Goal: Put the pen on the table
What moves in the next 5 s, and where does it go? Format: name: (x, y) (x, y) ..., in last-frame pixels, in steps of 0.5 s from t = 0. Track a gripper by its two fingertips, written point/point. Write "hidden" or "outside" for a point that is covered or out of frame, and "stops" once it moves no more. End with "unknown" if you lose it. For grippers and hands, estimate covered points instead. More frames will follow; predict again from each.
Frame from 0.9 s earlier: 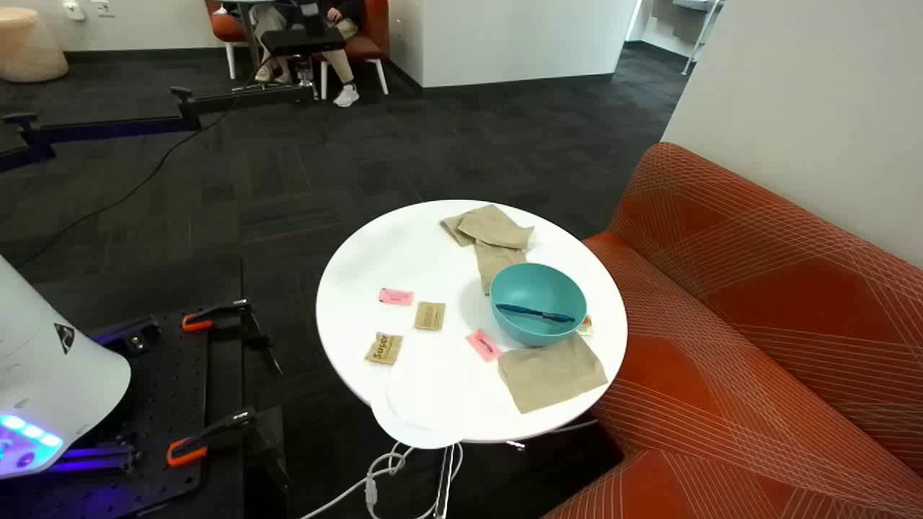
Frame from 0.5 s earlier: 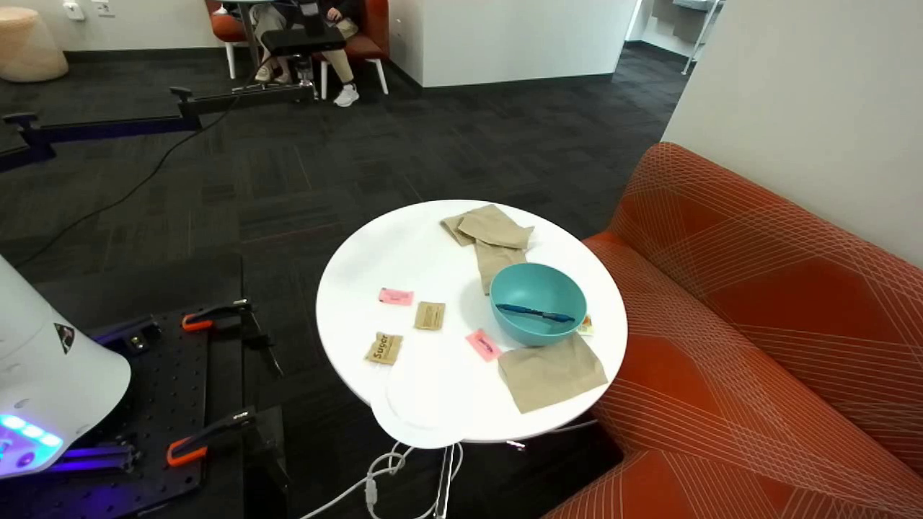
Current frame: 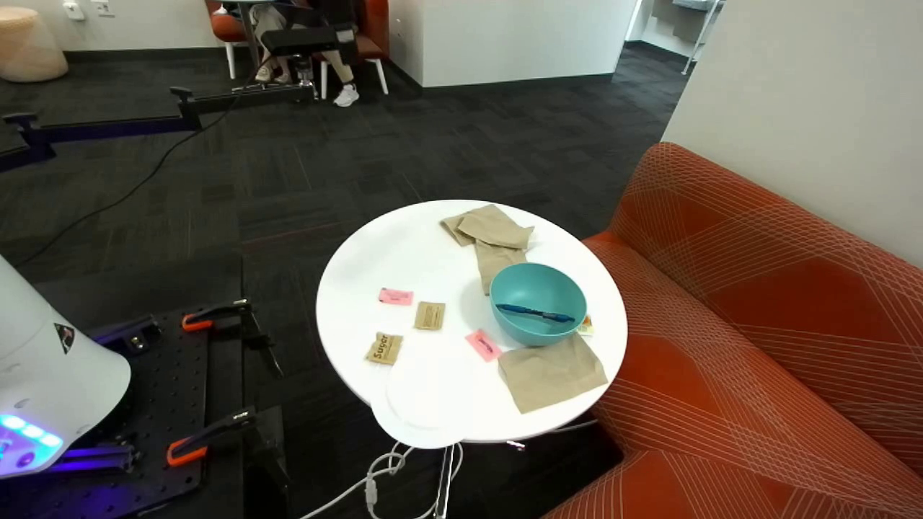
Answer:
blue pen: (535, 313) (535, 313) (535, 313) (535, 313) (535, 313) (535, 313) (535, 313) (536, 313) (540, 312) (554, 285) (534, 227)
gripper: (354, 60)/(346, 34) (424, 133)/(418, 104) (471, 208)/(471, 175) (507, 257)/(508, 222) (531, 281)/(531, 246) (537, 294)/(537, 260) (538, 308)/(540, 274) (538, 321)/(541, 293) (544, 317)/(545, 308) (558, 301)/(558, 296) (562, 229)/(562, 225)

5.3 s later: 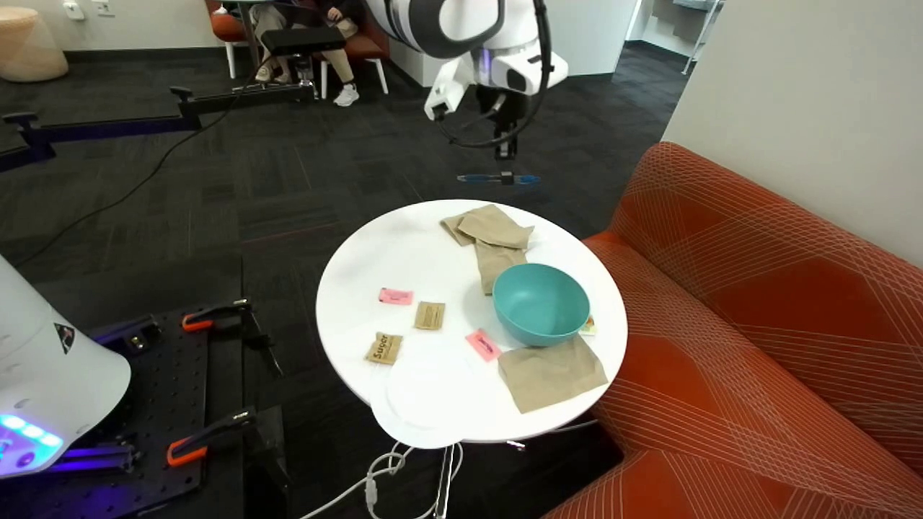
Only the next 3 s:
blue pen: (498, 179) (426, 165) (414, 186) (412, 204) (412, 221) (415, 232) (418, 233)
gripper: (511, 183)/(511, 179) (436, 168)/(436, 164) (422, 189)/(423, 186) (421, 212)/(422, 208) (422, 226)/(423, 223) (424, 233)/(428, 216) (423, 233)/(429, 209)

